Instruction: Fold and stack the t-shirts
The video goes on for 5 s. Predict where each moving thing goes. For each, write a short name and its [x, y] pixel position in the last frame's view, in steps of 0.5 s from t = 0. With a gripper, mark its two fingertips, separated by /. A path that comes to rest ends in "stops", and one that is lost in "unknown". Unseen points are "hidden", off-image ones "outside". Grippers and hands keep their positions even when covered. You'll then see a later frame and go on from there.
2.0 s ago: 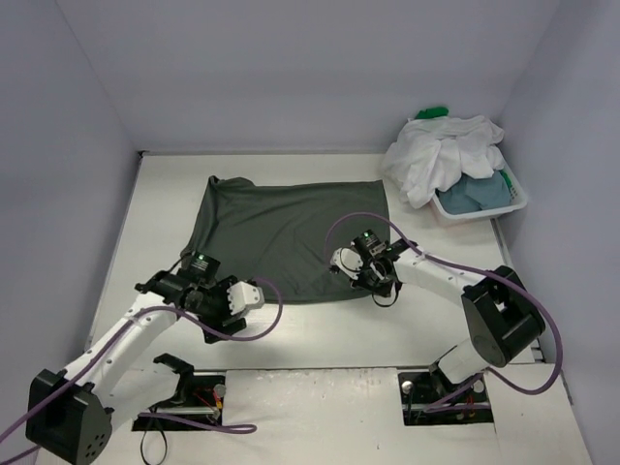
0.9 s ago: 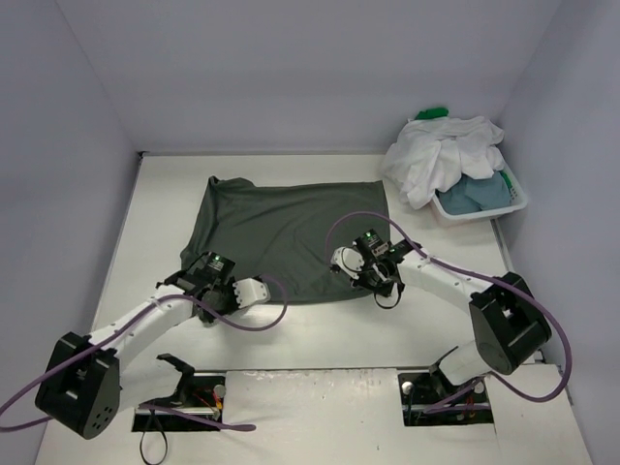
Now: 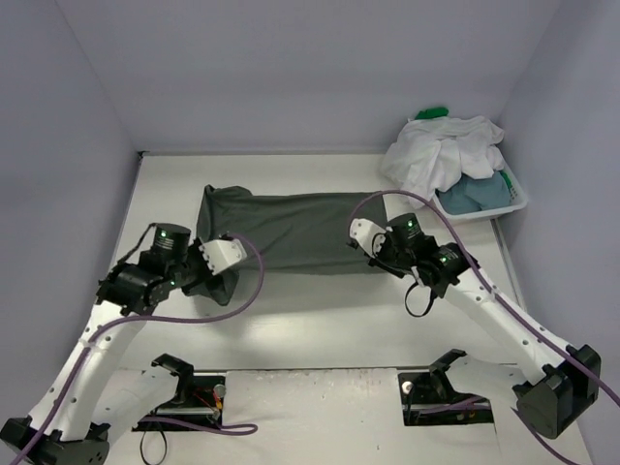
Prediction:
dark grey t-shirt: [288, 238] [215, 252] [119, 273] [205, 243] [279, 227] [292, 251] [283, 280] [271, 289] stops
left gripper: [215, 265]/[217, 270] [144, 214]/[147, 218] [80, 174]/[85, 177] [181, 148]/[185, 152] [236, 154]/[239, 159] [242, 202]/[244, 207] [239, 239]/[241, 244] [235, 259]/[237, 264] [231, 268]/[233, 272] [231, 273]/[232, 278] [231, 274]/[232, 279]
right gripper: [370, 257]/[370, 262] [403, 212]/[402, 217] [430, 177]/[428, 182] [372, 214]/[372, 225] [341, 233]/[352, 252] [327, 249]/[342, 274] [304, 279]/[305, 305] [289, 302]/[294, 330] [286, 305]/[293, 332] stops

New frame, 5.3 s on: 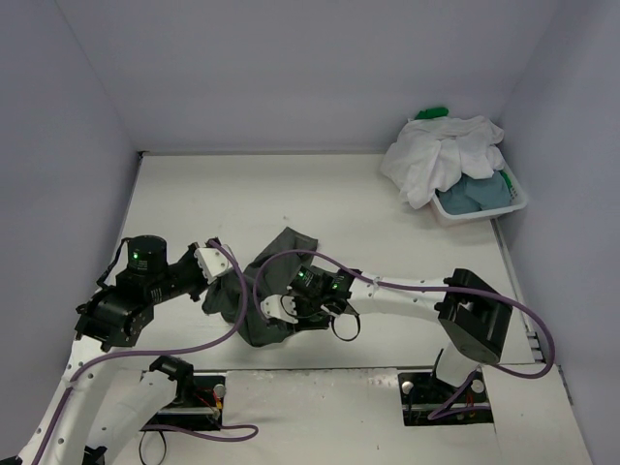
right gripper: [284, 303]/[292, 330] [284, 302]/[292, 328] [285, 298]/[292, 324] [285, 297]/[292, 322] [285, 295]/[291, 322] [285, 294]/[291, 321] [284, 296]/[290, 322] [283, 297]/[290, 322] [289, 310]/[291, 316] [290, 309]/[291, 314] [292, 302]/[294, 311]

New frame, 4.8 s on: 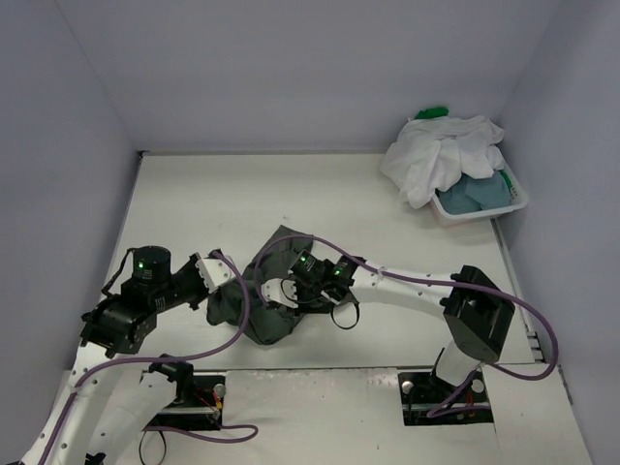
right gripper: [293, 304]/[294, 309] [292, 298]/[295, 314] [291, 294]/[295, 319] [292, 297]/[298, 321] [294, 304]/[298, 322] [295, 310]/[297, 318] [298, 304]/[299, 310] [300, 296]/[303, 308] [299, 290]/[303, 317] [300, 295]/[305, 321] [300, 300]/[307, 325]

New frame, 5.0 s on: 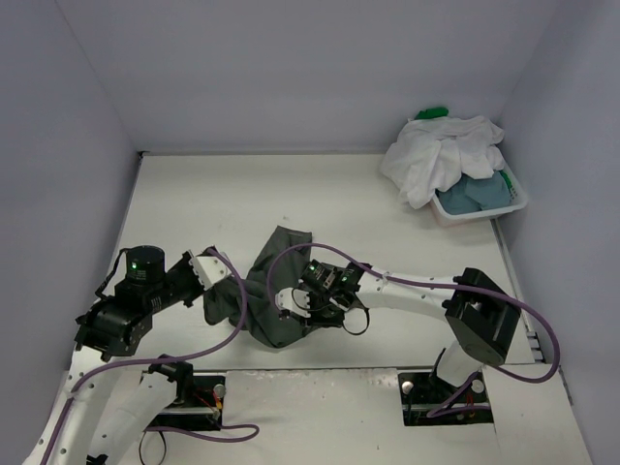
dark grey t-shirt: [278, 291] [278, 291] [278, 291] [279, 289] [284, 278] [282, 241] [278, 219] [352, 260] [402, 284] [400, 276] [401, 266]
left gripper: [226, 277]/[228, 282] [226, 277]/[228, 282] [226, 277]/[228, 282] [222, 272]/[224, 277] [204, 244]/[207, 249] [178, 198]/[181, 203] [135, 156]/[138, 161] [187, 194]/[190, 199] [237, 223]/[239, 230] [285, 231]/[284, 245] [337, 244]/[332, 266]
right gripper: [300, 300]/[307, 325] [301, 303]/[307, 325] [302, 307]/[307, 323] [310, 302]/[311, 307] [341, 252]/[341, 256] [394, 198]/[393, 203] [434, 170]/[432, 175] [416, 197]/[414, 202] [408, 206]/[407, 211] [421, 179]/[423, 182] [436, 156]/[440, 158]

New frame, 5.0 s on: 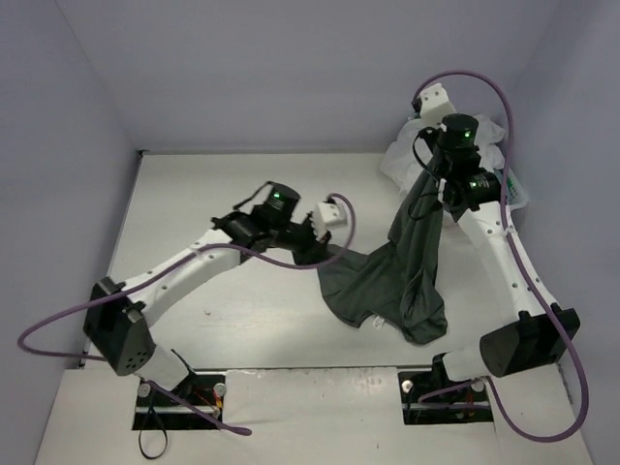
dark grey t-shirt: [399, 268] [412, 252] [412, 254] [412, 254] [412, 256] [406, 250] [389, 231] [356, 216] [306, 210] [272, 246] [287, 302]
left gripper: [327, 239]/[324, 260] [416, 276]/[405, 309] [435, 261]/[424, 290] [437, 251]/[428, 278] [431, 259]/[425, 278] [406, 250]/[405, 255] [350, 194]/[349, 199] [299, 149]/[298, 154] [227, 135]/[228, 140] [155, 176]/[158, 182] [180, 224]/[183, 230]
right gripper: [433, 155]/[437, 157] [460, 160]/[463, 164] [473, 159]/[476, 162] [477, 162]/[479, 166] [475, 166]/[478, 170] [473, 168]/[475, 172] [466, 168]/[468, 173] [446, 176]/[446, 181] [430, 183]/[430, 188] [433, 192]/[433, 197] [425, 208]/[424, 213]

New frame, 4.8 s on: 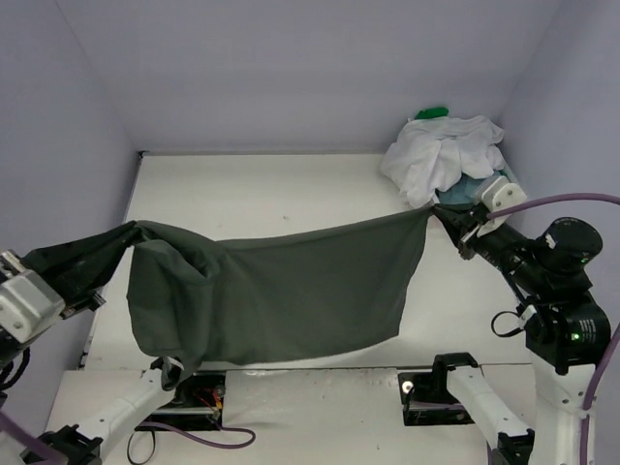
dark grey t-shirt: [263, 293] [309, 305] [311, 277] [304, 260] [302, 253] [302, 253] [302, 253] [302, 253] [302, 252] [301, 249] [296, 242]
left gripper: [136, 224]/[139, 231] [223, 219]/[224, 223] [244, 192]/[241, 196] [252, 179]/[249, 182] [219, 135]/[251, 159] [199, 192]/[239, 240] [212, 245]/[236, 296] [222, 253]/[242, 300] [230, 277]/[232, 282] [221, 257]/[223, 262] [229, 258]/[227, 267]
right gripper: [432, 205]/[431, 210] [414, 210]/[414, 215] [390, 207]/[393, 211] [381, 193]/[384, 196] [377, 182]/[389, 204] [355, 253]/[355, 280] [347, 281]/[343, 306] [345, 286]/[345, 306] [347, 294]/[348, 299] [353, 289]/[354, 294] [355, 259]/[356, 264]

